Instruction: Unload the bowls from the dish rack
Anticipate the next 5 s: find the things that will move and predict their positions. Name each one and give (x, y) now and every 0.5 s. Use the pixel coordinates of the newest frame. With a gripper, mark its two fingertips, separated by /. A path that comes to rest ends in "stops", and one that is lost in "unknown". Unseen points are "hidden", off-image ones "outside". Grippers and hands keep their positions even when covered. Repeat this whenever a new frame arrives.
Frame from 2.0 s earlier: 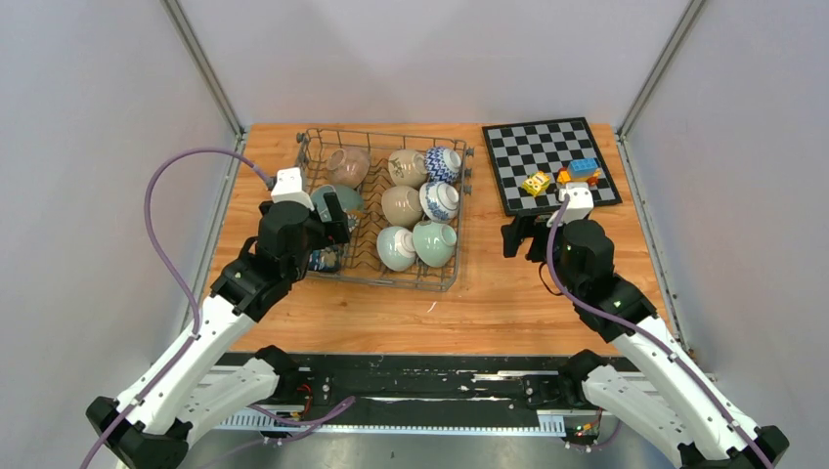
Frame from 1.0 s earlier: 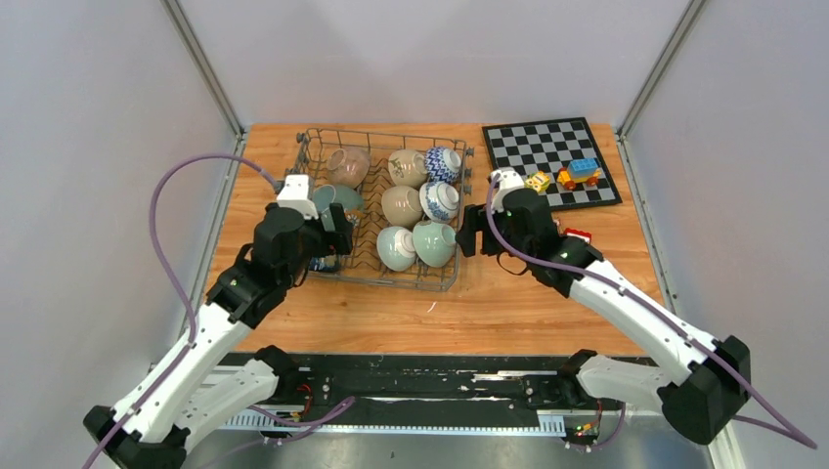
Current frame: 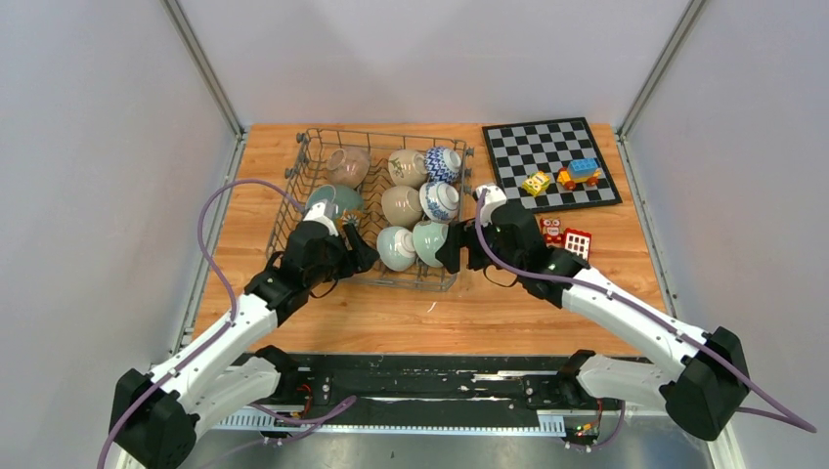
robot's left gripper: (356, 258)/(377, 252) (373, 245)/(394, 241) (399, 251)/(416, 246) (408, 258)/(425, 252) (412, 262)/(428, 254) (419, 258)/(435, 251) (419, 256)/(436, 249) (419, 256)/(439, 249) (421, 255)/(441, 248) (423, 254)/(441, 248) (422, 247)/(442, 241)
robot's right gripper: (436, 254)/(465, 244) (437, 247)/(467, 239) (437, 242)/(464, 237) (440, 237)/(465, 236) (442, 227)/(460, 228) stops

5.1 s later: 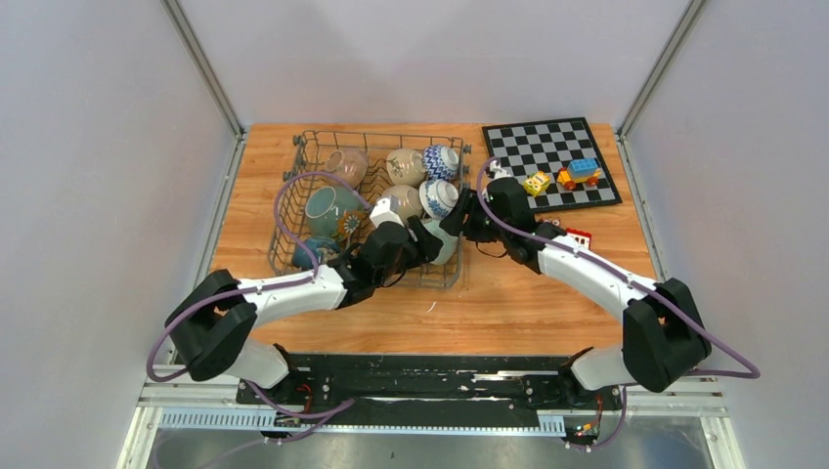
robot's left gripper: (421, 247)/(441, 241) (379, 242)/(412, 235) (361, 255)/(385, 248) (373, 256)/(391, 249) (381, 251)/(395, 245) (388, 245)/(397, 241) (392, 243)/(400, 240) stops
robot's right gripper: (441, 223)/(459, 227) (439, 226)/(462, 226) (430, 233)/(450, 232) (419, 230)/(438, 229) (408, 223)/(423, 223) (405, 227)/(418, 228) (405, 229)/(417, 230) stops

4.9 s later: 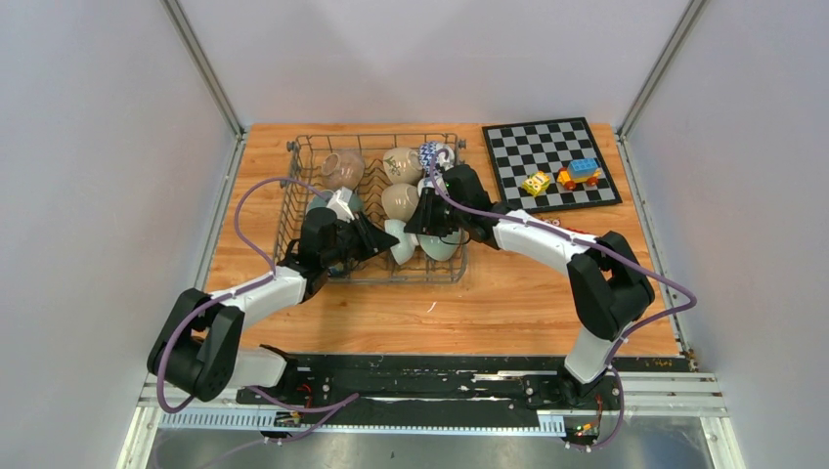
pale green bowl: (400, 241) (399, 240) (398, 240) (395, 241) (393, 238) (389, 230) (391, 217) (401, 241) (408, 272) (411, 288) (414, 295)
robot's left gripper: (396, 241)/(399, 240) (396, 239)/(398, 238) (397, 235)/(398, 235) (396, 236)/(397, 236) (396, 235)/(396, 235) (395, 228)/(395, 228) (402, 218)/(402, 218) (414, 270)/(414, 271) (410, 302)/(410, 303) (408, 317)/(408, 318) (410, 324)/(410, 325)
robot's right gripper: (404, 230)/(412, 231) (403, 228)/(412, 229) (403, 225)/(412, 226) (400, 228)/(410, 228) (403, 231)/(415, 232) (412, 228)/(425, 229) (453, 226)/(482, 222) (474, 242)/(501, 232) (450, 253)/(474, 236) (424, 270)/(442, 252) (422, 273)/(435, 260)

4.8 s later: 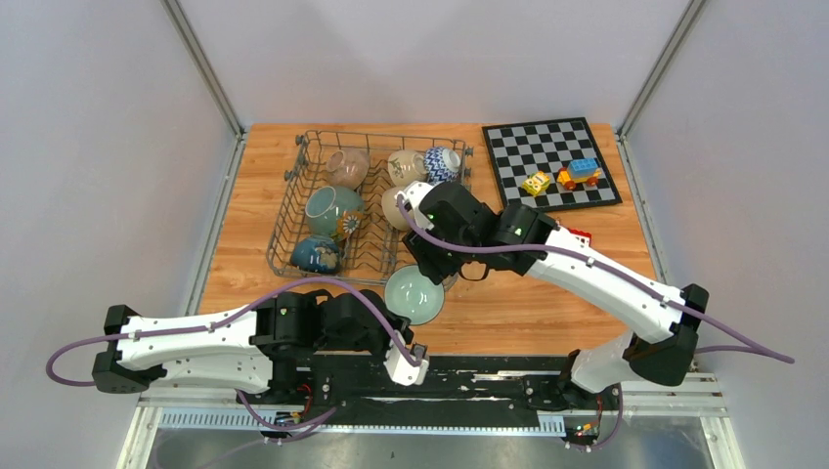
pale green bowl: (414, 294) (414, 296) (413, 297) (412, 294) (433, 277) (531, 251) (580, 249) (604, 263) (607, 263) (618, 242) (615, 238)
robot's left gripper: (410, 323)/(409, 324) (410, 325)/(410, 326) (409, 325)/(409, 326) (408, 320)/(406, 326) (391, 257)/(406, 304) (374, 224)/(412, 250) (366, 257)/(403, 271) (366, 265)/(401, 278) (367, 270)/(402, 284) stops
robot's right gripper: (421, 271)/(435, 257) (425, 274)/(436, 263) (424, 276)/(430, 270) (426, 276)/(426, 276) (450, 248)/(451, 247) (569, 235)/(570, 235) (603, 268)/(604, 269) (624, 283)/(625, 283) (621, 287)/(621, 288) (633, 264)/(633, 265) (627, 258)/(627, 258)

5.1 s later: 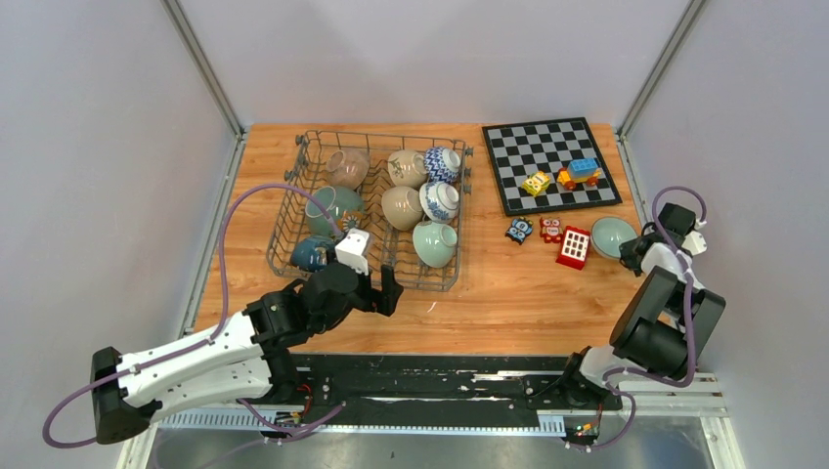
robot's left gripper: (366, 274)/(402, 286) (367, 275)/(402, 286) (364, 273)/(400, 284) (346, 256)/(386, 265) (344, 245)/(385, 253) (379, 239)/(414, 241) (400, 241)/(427, 236) (408, 244)/(431, 237) (410, 245)/(430, 239) (417, 246)/(432, 240) (422, 245)/(433, 240)
robot's right gripper: (625, 257)/(626, 258) (623, 247)/(628, 260) (624, 201)/(640, 228) (504, 146)/(536, 149) (457, 230)/(484, 221) (444, 234)/(468, 227) (439, 234)/(457, 231) (439, 231)/(455, 229) (438, 233)/(452, 232) stops

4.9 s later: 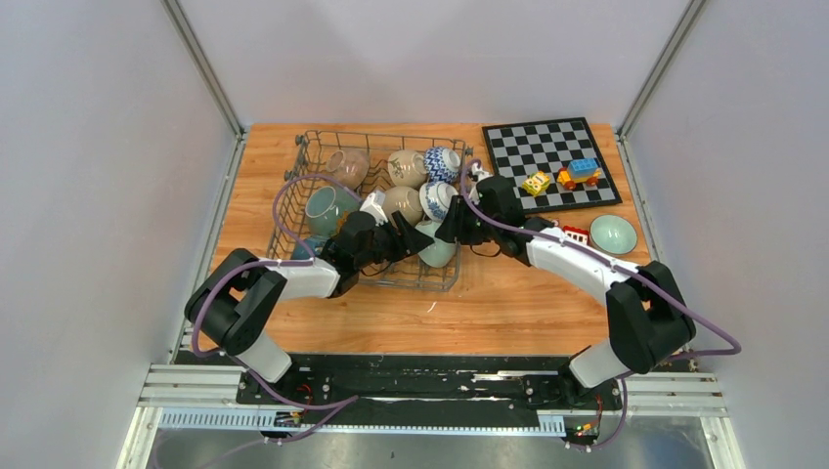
pale green bowl: (435, 244) (436, 242) (437, 240) (437, 240) (437, 241) (437, 242) (439, 243) (439, 236) (438, 222) (429, 233) (413, 268)
robot's left gripper: (421, 245)/(433, 240) (424, 242)/(431, 240) (426, 244)/(432, 241) (428, 243)/(433, 240) (430, 241)/(434, 240) (434, 240)/(436, 240) (437, 241)/(438, 240) (440, 240)/(441, 240) (441, 224)/(442, 224) (431, 243)/(432, 245) (418, 301)/(418, 303)
robot's right gripper: (436, 233)/(450, 234) (437, 233)/(446, 234) (441, 230)/(446, 231) (443, 230)/(446, 230) (445, 230)/(447, 230) (446, 233)/(449, 234) (445, 231)/(452, 232) (449, 223)/(466, 225) (486, 225)/(507, 224) (508, 231)/(530, 227) (472, 239)/(490, 229)

